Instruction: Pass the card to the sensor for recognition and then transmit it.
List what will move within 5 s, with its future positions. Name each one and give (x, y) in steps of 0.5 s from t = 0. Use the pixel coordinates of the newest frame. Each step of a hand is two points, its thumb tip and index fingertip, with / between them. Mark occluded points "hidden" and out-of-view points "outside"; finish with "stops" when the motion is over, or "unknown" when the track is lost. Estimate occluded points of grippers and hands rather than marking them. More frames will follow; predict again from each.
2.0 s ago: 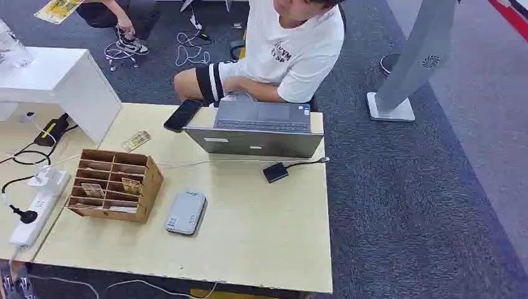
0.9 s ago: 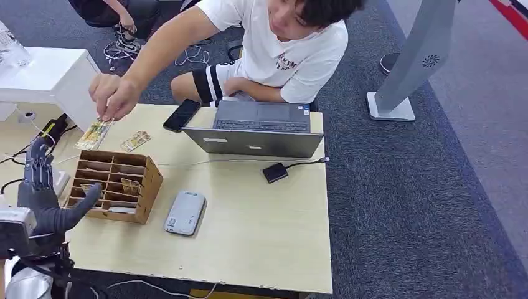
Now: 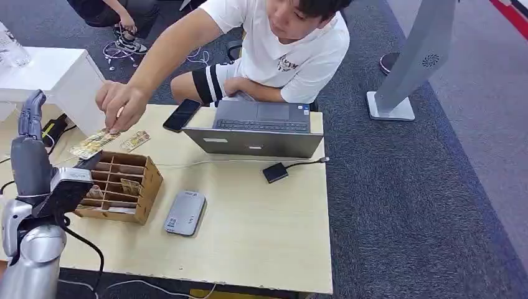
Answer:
yellow patterned card: (95, 144) (75, 134) (78, 144) (94, 164) (111, 180) hidden hidden (165, 197) hidden hidden (158, 168)
robot hand: (99, 153)/(41, 92) (78, 136)/(77, 128) (82, 141)/(82, 132) (98, 162)/(99, 155) (123, 183)/(122, 175) (156, 192)/(154, 181) (173, 196)/(172, 186) (176, 203)/(176, 194) (182, 211)/(182, 202) (182, 211)/(182, 203) (171, 179)/(170, 171)
human hand on the left: (114, 131)/(108, 128) (102, 132)/(98, 126) (214, 84)/(207, 88) (235, 68)/(230, 71) (233, 66)/(228, 68) (229, 71)/(223, 71) (226, 72)/(220, 72) (224, 74)/(218, 73) (224, 74)/(218, 73) (224, 75)/(218, 73) (216, 67)/(211, 66)

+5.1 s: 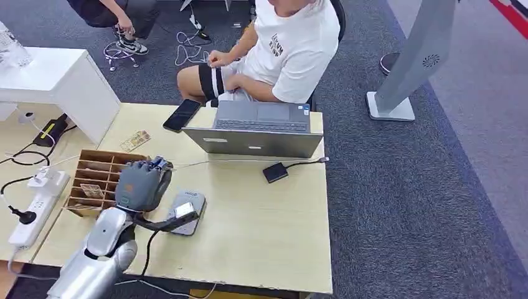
yellow patterned card: (158, 168) (126, 102) (119, 86) (132, 108) (132, 122) stops
robot hand: (168, 171)/(167, 164) (136, 106)/(131, 96) (126, 91)/(122, 73) (136, 118)/(129, 67) (145, 152)/(137, 104) (134, 191)/(131, 142) (123, 229)/(125, 181) (115, 242)/(117, 194) (108, 238)/(109, 190) (102, 234)/(101, 185) (100, 228)/(99, 187)
human hand on the left: (214, 65)/(209, 64) (171, 74)/(158, 75) (132, 88)/(123, 81) (141, 103)/(133, 101) (154, 112)/(146, 111) (184, 99)/(177, 101) (213, 85)/(209, 90) (225, 80)/(221, 86) stops

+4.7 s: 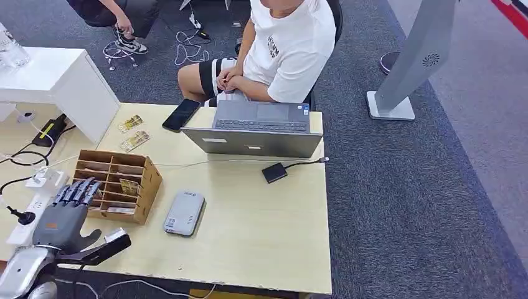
yellow patterned card: (85, 206) (85, 206) (85, 206) (86, 208) (97, 201) (115, 190) (112, 125) (106, 80) (107, 89) (95, 148) (82, 200)
robot hand: (99, 232)/(98, 183) (101, 225)/(99, 190) (102, 219)/(100, 197) (98, 214)/(99, 202) (101, 204)/(104, 195) (110, 190)/(114, 181) (100, 116)/(103, 108) (99, 75)/(101, 67) (113, 92)/(104, 59) (66, 152)/(41, 128) outside
human hand on the left: (224, 80)/(220, 87) (224, 80)/(220, 87) (224, 80)/(220, 87) (224, 80)/(220, 87) (214, 71)/(209, 77) (196, 56)/(191, 60) (135, 63)/(117, 55) (104, 73)/(85, 60) (111, 85)/(100, 78) (92, 138)/(87, 141) (92, 192)/(87, 199)

